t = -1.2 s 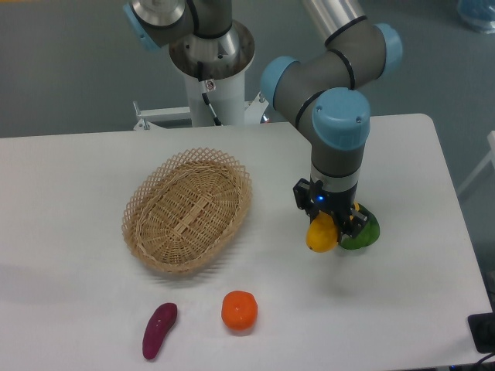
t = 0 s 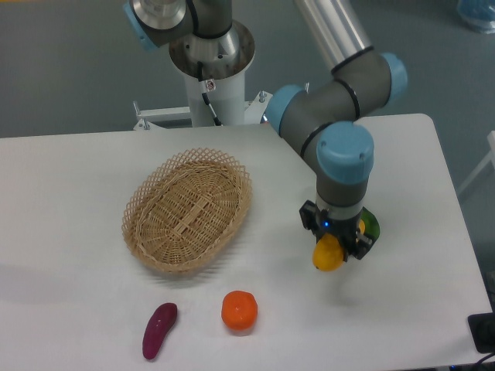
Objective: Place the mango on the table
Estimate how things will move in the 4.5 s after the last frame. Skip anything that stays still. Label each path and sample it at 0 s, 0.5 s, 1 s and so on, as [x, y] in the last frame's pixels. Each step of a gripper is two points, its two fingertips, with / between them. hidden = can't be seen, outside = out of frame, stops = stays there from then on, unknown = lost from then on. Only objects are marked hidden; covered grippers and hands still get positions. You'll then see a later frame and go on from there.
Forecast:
yellow mango: [338, 245] [323, 264] [310, 280] [304, 286] [302, 291] stops
gripper: [344, 254]/[327, 244] [329, 275]/[312, 266] [314, 290]/[296, 282] [311, 289]/[290, 279] [318, 291]/[280, 271] [332, 282]/[293, 263] [346, 259]/[306, 237] [359, 248]/[318, 224] [360, 245]/[321, 218] [361, 244]/[322, 218]

